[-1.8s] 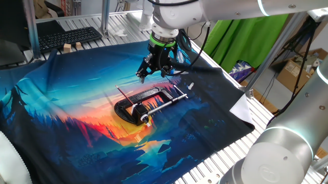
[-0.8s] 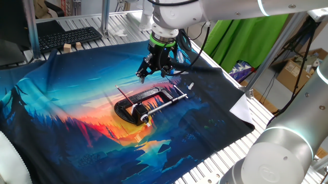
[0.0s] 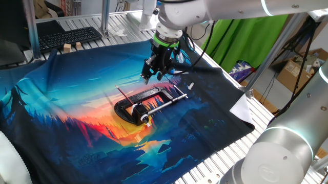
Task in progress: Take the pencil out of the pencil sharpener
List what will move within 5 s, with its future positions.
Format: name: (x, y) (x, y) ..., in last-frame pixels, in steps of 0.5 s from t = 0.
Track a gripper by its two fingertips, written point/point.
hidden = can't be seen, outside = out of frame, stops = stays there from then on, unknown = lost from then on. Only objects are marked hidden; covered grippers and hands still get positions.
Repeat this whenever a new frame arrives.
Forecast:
gripper: (144, 83)/(159, 79) (147, 84)/(153, 82) (145, 83)/(145, 83) (136, 83)/(140, 82) (129, 83)/(133, 83) (124, 84)/(128, 84) (122, 88)/(126, 87) stops

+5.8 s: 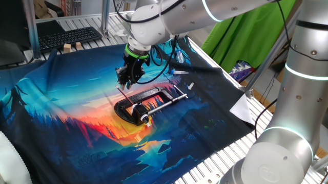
gripper: (122, 89)/(126, 88) (121, 91)/(125, 90) (121, 93)/(125, 92) (120, 94)/(124, 94) (120, 95)/(124, 94) (120, 95)/(124, 95) (121, 96)/(125, 95) (120, 96)/(124, 95) (122, 96)/(124, 95) (122, 95)/(124, 95) (121, 92)/(123, 92)

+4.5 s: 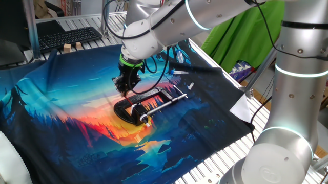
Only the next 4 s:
red pencil: (126, 98) (124, 94) (124, 90) (124, 85) (125, 81) (127, 78) (127, 81) (127, 83) (127, 84)
gripper: (122, 96)/(124, 95) (121, 92)/(123, 92) (120, 89)/(121, 89) (119, 83)/(120, 83) (122, 78)/(122, 78) (123, 75)/(124, 75) (123, 76)/(124, 75) (124, 75)/(126, 75) (123, 75)/(127, 74)

